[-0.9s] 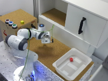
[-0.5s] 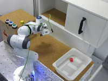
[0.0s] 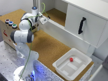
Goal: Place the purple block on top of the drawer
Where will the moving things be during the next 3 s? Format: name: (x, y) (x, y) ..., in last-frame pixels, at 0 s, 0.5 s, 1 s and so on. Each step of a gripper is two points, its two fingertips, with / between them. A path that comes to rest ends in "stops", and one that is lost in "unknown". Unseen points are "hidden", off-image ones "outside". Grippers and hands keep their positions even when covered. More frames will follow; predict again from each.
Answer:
gripper: (39, 24)/(37, 25) (34, 17)/(33, 19) (30, 17)/(29, 18) (30, 17)/(28, 18) (30, 17)/(28, 19) (30, 15)/(26, 19) (33, 18)/(28, 20)

